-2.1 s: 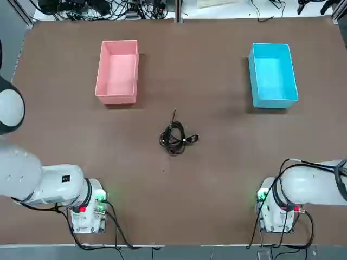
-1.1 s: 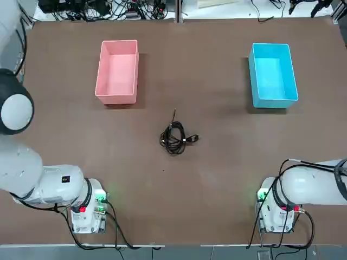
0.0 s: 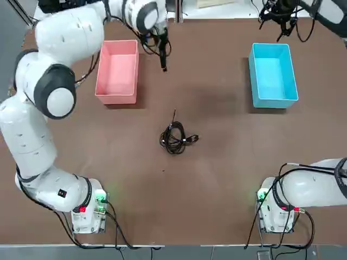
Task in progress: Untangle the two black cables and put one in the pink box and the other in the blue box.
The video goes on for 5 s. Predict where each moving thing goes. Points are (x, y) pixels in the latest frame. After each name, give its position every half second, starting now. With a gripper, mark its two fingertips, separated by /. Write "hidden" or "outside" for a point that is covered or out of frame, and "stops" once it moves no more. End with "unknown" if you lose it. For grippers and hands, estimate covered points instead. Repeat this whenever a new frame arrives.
coiled black cable: (173, 136) (173, 136) (173, 136) (173, 136) (173, 136) (172, 136) (169, 132) (163, 108) (162, 76) (174, 69) (182, 70)
thin bundled black cable: (181, 140) (181, 140) (181, 140) (181, 140) (181, 140) (180, 140) (177, 136) (171, 112) (170, 78) (182, 70) (191, 71)
left gripper: (165, 71)/(164, 66) (176, 105)/(175, 98) (175, 120)/(175, 114) (174, 126)/(173, 119) (173, 132)/(173, 126) (173, 132)/(173, 128) (171, 124)/(171, 121) (166, 99)/(165, 97) (163, 66)/(163, 63) (174, 58)/(174, 55) (183, 59)/(182, 56)
right gripper: (260, 29)/(277, 42) (248, 31)/(262, 47) (245, 34)/(258, 50) (244, 35)/(257, 51) (243, 36)/(256, 51) (243, 36)/(256, 51) (243, 36)/(256, 52) (241, 36)/(254, 52) (233, 37)/(243, 55) (215, 44)/(224, 62) (205, 47)/(213, 66)

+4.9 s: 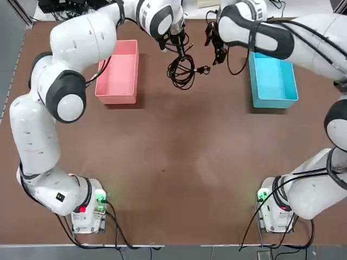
coiled black cable: (182, 70) (183, 68) (183, 68) (183, 68) (182, 68) (180, 68) (165, 64) (146, 60) (127, 56) (110, 62) (115, 70)
thin bundled black cable: (191, 71) (192, 69) (192, 68) (192, 68) (191, 68) (191, 65) (207, 57) (227, 47) (248, 37) (267, 46) (271, 54)
left gripper: (183, 59)/(182, 56) (183, 57)/(183, 54) (183, 56)/(182, 54) (183, 56)/(182, 54) (182, 56)/(182, 54) (180, 56)/(180, 54) (165, 54)/(165, 51) (147, 50)/(146, 47) (129, 47)/(128, 44) (112, 53)/(111, 50) (115, 60)/(114, 57)
right gripper: (205, 45)/(214, 65) (203, 51)/(210, 70) (201, 59)/(208, 76) (198, 66)/(204, 79) (199, 67)/(201, 73) (199, 61)/(202, 67) (217, 52)/(219, 58) (239, 41)/(241, 47) (261, 31)/(262, 37) (278, 36)/(280, 40) (281, 44)/(284, 47)

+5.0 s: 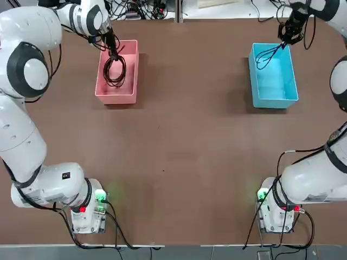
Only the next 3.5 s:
thin bundled black cable: (271, 54) (271, 61) (272, 68) (272, 73) (271, 76) stops
left gripper: (115, 60)/(114, 57) (111, 49)/(109, 45) (101, 37)/(98, 32) (86, 28)/(83, 24) (71, 23)/(69, 18) (57, 18)/(55, 14) stops
right gripper: (281, 44)/(284, 47) (281, 51)/(283, 54) (281, 56)/(283, 58) (280, 60)/(283, 62) (277, 57)/(285, 60) (274, 50)/(290, 54) (284, 22)/(303, 25) (294, 5)/(317, 8)

